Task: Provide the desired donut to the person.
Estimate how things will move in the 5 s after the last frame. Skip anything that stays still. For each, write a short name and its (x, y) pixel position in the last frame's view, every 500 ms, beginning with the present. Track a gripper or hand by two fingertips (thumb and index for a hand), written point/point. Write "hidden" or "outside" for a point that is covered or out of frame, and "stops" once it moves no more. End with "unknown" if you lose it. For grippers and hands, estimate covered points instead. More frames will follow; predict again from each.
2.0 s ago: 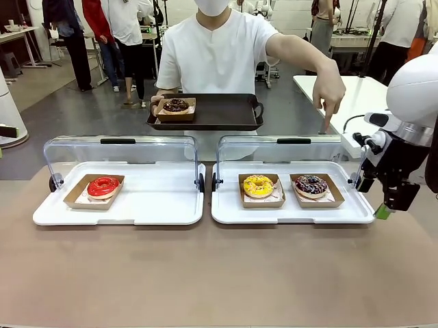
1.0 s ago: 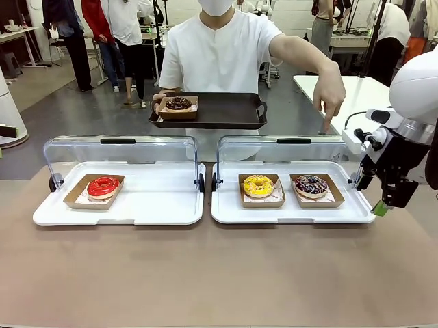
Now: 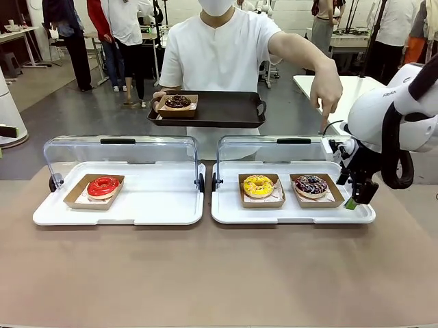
boxed chocolate donut with golden sprinkles: (177, 106) (178, 105) (179, 105) (178, 106) (178, 107) (177, 108) (180, 109) (184, 110) stops
black serving tray with handles: (207, 109) (208, 108) (208, 108) (207, 110) (206, 110) (206, 111) (210, 112) (214, 114) stops
hand on the right: (316, 107)/(322, 130) (318, 106)/(324, 127) (318, 106)/(324, 126) (317, 107)/(324, 129) (313, 102)/(319, 119) (307, 93)/(310, 101) (291, 96)/(292, 105) (271, 101)/(272, 116) (265, 102)/(268, 117) stops
robot's right gripper: (341, 185)/(349, 207) (336, 183)/(343, 205) (336, 183)/(343, 205) (338, 190)/(344, 210) (334, 187)/(340, 207) (332, 190)/(337, 209) (330, 192)/(335, 211) (330, 197)/(333, 211) (330, 203)/(331, 207) (331, 204)/(332, 204) (335, 201)/(335, 201)

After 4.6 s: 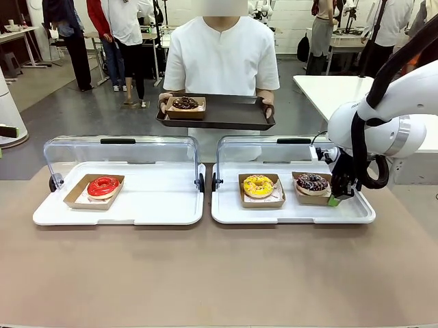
boxed chocolate donut with pink and white sprinkles: (316, 188) (323, 192) (330, 195) (337, 174) (333, 154) (332, 149) (332, 149) (329, 146) (313, 129) (288, 109) (249, 92)
boxed chocolate donut with golden sprinkles: (186, 108) (186, 108) (187, 108) (188, 107) (188, 105) (183, 108) (177, 117) stops
black serving tray with handles: (216, 111) (217, 112) (217, 112) (218, 110) (218, 109) (216, 111) (214, 121) stops
hand on the left: (172, 95)/(163, 110) (170, 96)/(163, 110) (167, 96)/(163, 110) (167, 96)/(163, 109) (169, 95)/(163, 108) (166, 96)/(159, 111) (159, 102)/(150, 119) (155, 105)/(146, 122) stops
hand on the right: (264, 101)/(268, 116) (265, 101)/(269, 116) (266, 101)/(271, 116) (268, 99)/(272, 114) (267, 97)/(272, 112) (268, 97)/(274, 114) (271, 104)/(279, 122) stops
robot's right gripper: (332, 203)/(332, 203) (338, 202)/(338, 202) (351, 207)/(351, 207) (360, 185)/(360, 186) (359, 157)/(360, 157) (359, 157)/(359, 157) (359, 157)/(359, 157) (359, 157)/(359, 157) (358, 156)/(358, 157) (314, 109)/(314, 110) (261, 99)/(261, 99)

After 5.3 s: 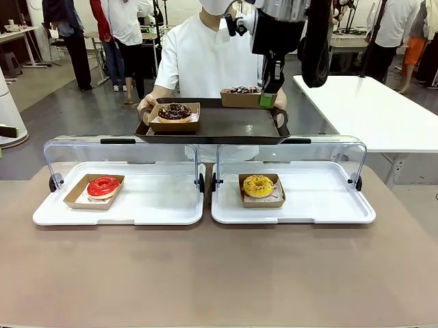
boxed chocolate donut with pink and white sprinkles: (248, 97) (253, 110) (252, 110) (251, 107) (249, 104) (249, 110) (250, 113) (251, 113) (250, 113) (248, 113) (246, 113)
robot's right gripper: (266, 104)/(266, 104) (268, 115)/(268, 115) (268, 116)/(268, 116) (265, 111)/(265, 111) (265, 109)/(265, 110) (264, 116)/(264, 116) (262, 108)/(266, 121) (262, 108)/(265, 121) (263, 103)/(268, 119) (299, 96)/(308, 114) (373, 123)/(386, 148)

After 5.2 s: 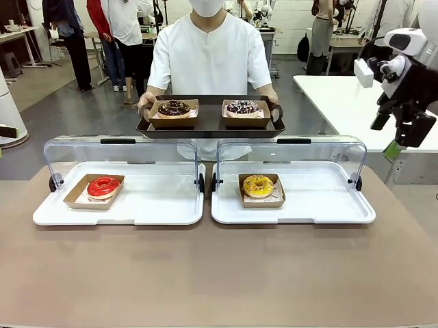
boxed chocolate donut with pink and white sprinkles: (246, 113) (248, 107) (267, 93) (307, 84) (329, 78) (342, 81) (357, 94) (365, 105) (365, 110) stops
boxed chocolate donut with golden sprinkles: (174, 113) (181, 105) (208, 94) (267, 91) (317, 90) (352, 94) (377, 108) (385, 119) (383, 124) stops
black serving tray with handles: (211, 117) (216, 109) (242, 97) (290, 91) (323, 87) (346, 90) (366, 103) (374, 115) (374, 120) stops
hand on the left: (154, 100)/(146, 115) (162, 92)/(155, 106) (185, 86)/(183, 99) (246, 96)/(238, 101) (305, 98)/(296, 102) (345, 103)/(336, 107) (376, 117)/(369, 122) (387, 132)/(385, 138) (390, 137)/(387, 142) stops
hand on the right: (270, 98)/(276, 116) (268, 94)/(275, 111) (281, 84)/(290, 96) (298, 77)/(306, 84) (316, 70)/(318, 76) (323, 74)/(317, 81) (337, 87)/(330, 93) (346, 98)/(338, 101) (348, 102)/(339, 105) stops
robot's right gripper: (376, 129)/(388, 154) (376, 129)/(388, 154) (376, 130)/(388, 155) (376, 130)/(388, 155) (378, 139)/(395, 154) (383, 128)/(405, 143) (388, 128)/(403, 145) (384, 127)/(402, 145) (379, 136)/(396, 157) stops

